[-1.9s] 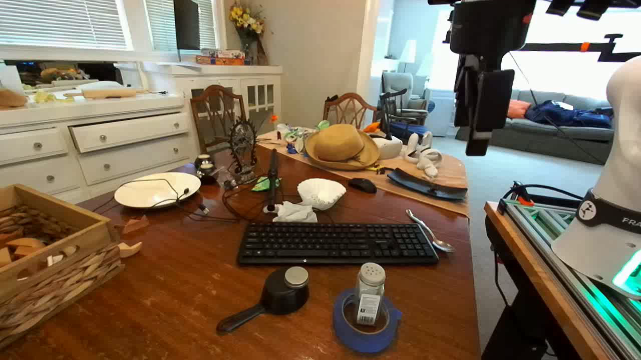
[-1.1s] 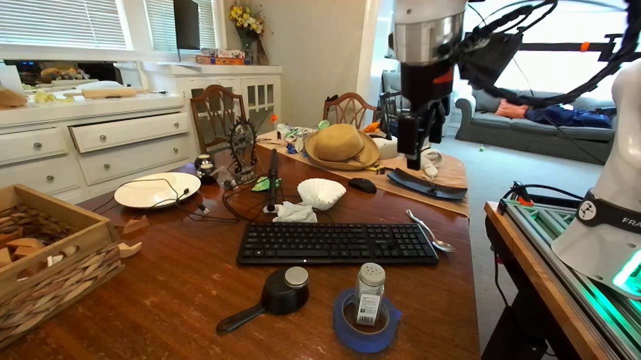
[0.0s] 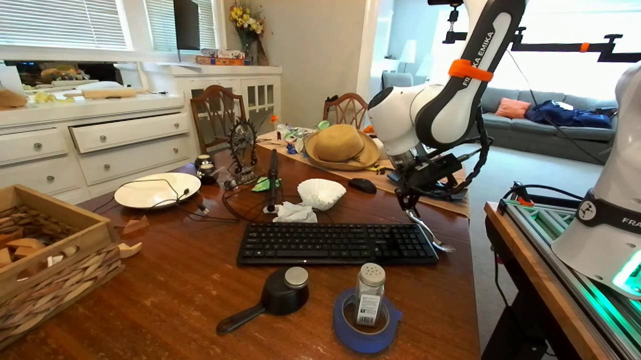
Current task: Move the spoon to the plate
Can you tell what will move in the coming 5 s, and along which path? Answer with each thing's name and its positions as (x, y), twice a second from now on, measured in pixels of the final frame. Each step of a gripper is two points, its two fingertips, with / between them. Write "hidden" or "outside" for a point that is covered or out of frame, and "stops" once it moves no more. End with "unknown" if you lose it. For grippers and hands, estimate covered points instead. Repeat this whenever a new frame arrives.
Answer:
gripper: (448, 200)/(419, 214) (441, 195)/(412, 210) (433, 185)/(405, 199) (443, 197)/(414, 211) (445, 205)/(417, 220) (442, 206)/(415, 220) (441, 206)/(414, 220) (427, 205)/(399, 216) (426, 190)/(398, 199) (428, 182)/(402, 193) (421, 180)/(397, 192)

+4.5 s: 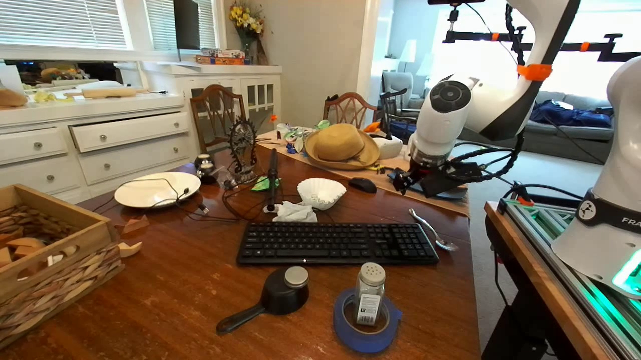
gripper: (428, 182)/(402, 192) (421, 180)/(396, 192) (415, 177)/(392, 192) (422, 182)/(397, 195) (428, 195)/(402, 203) (428, 200)/(401, 204) (437, 210)/(410, 216) (431, 217)/(409, 224) (423, 219)/(417, 221) (421, 216)/(421, 216) (424, 207)/(424, 207)

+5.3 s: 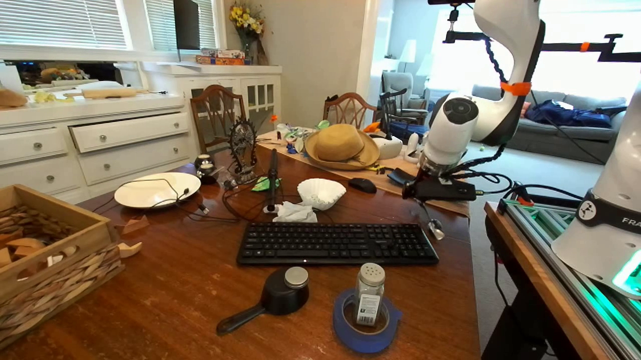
gripper: (419, 203)/(419, 203) (414, 197)/(414, 197) (413, 194)/(411, 194) (419, 197)/(401, 198) (421, 201)/(396, 207) (418, 204)/(394, 210) (420, 201)/(397, 206) (414, 192)/(391, 197) (414, 190)/(391, 196) (421, 193)/(398, 200) (419, 199)/(401, 205)

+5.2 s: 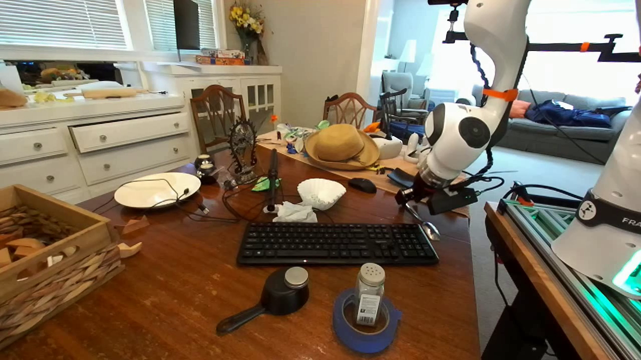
gripper: (414, 200)/(401, 205) (408, 202)/(403, 203) (413, 202)/(407, 203) (413, 190)/(407, 189) (415, 185)/(408, 183) (416, 186)/(404, 183) (416, 187)/(392, 187) (425, 195)/(401, 199) (414, 199)/(403, 201) (414, 199)/(408, 200) (414, 195)/(408, 195)

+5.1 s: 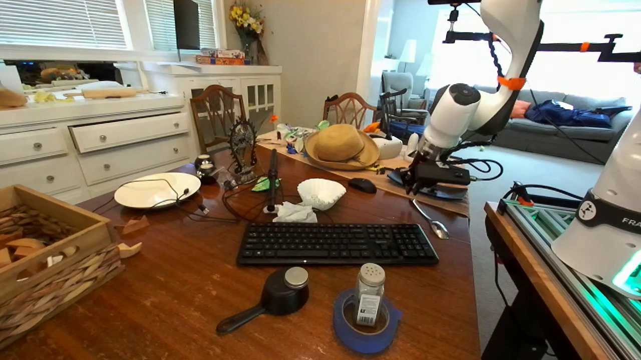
metal spoon: (431, 220) (431, 220) (431, 220) (431, 220) (431, 220) (430, 219) (428, 217) (425, 214) (404, 196) (391, 178) (387, 170)
gripper: (413, 193)/(407, 192) (415, 192)/(402, 191) (424, 196)/(399, 196) (433, 199)/(408, 202) (417, 200)/(400, 201) (410, 200)/(405, 201) (411, 201)/(406, 201) (416, 202)/(411, 201) (396, 185)/(390, 184) (383, 158)/(378, 157) (381, 147)/(375, 146)

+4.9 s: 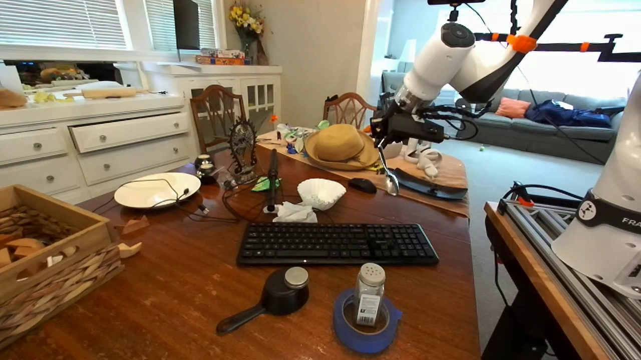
metal spoon: (388, 171) (385, 167) (358, 153) (340, 146) (334, 147) (334, 151) (328, 161) (325, 171) (324, 175) (323, 179) (322, 182)
gripper: (380, 147)/(375, 146) (379, 145)/(373, 144) (353, 122)/(347, 120) (341, 117)/(336, 116) (339, 118)/(334, 116) (339, 124)/(334, 122) (336, 134)/(331, 132) (334, 144)/(329, 142) (334, 150)/(329, 148) (333, 154)/(328, 152) (333, 155)/(328, 154)

